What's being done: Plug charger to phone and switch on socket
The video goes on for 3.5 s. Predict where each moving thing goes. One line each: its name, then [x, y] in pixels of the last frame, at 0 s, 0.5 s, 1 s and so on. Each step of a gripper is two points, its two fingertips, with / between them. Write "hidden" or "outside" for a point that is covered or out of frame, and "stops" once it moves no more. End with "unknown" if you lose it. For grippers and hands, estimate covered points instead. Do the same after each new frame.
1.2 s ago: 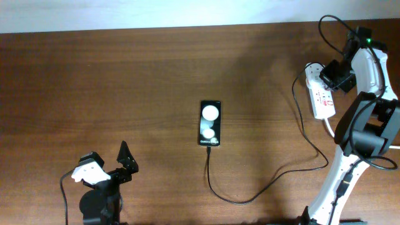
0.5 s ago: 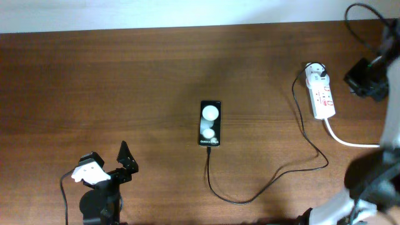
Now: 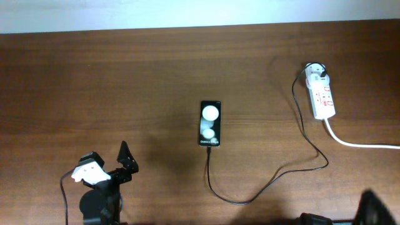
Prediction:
robot's right gripper: [369, 190]/outside outside [297, 135]/[327, 136] [286, 137]/[314, 138] [283, 140]/[315, 135] stops

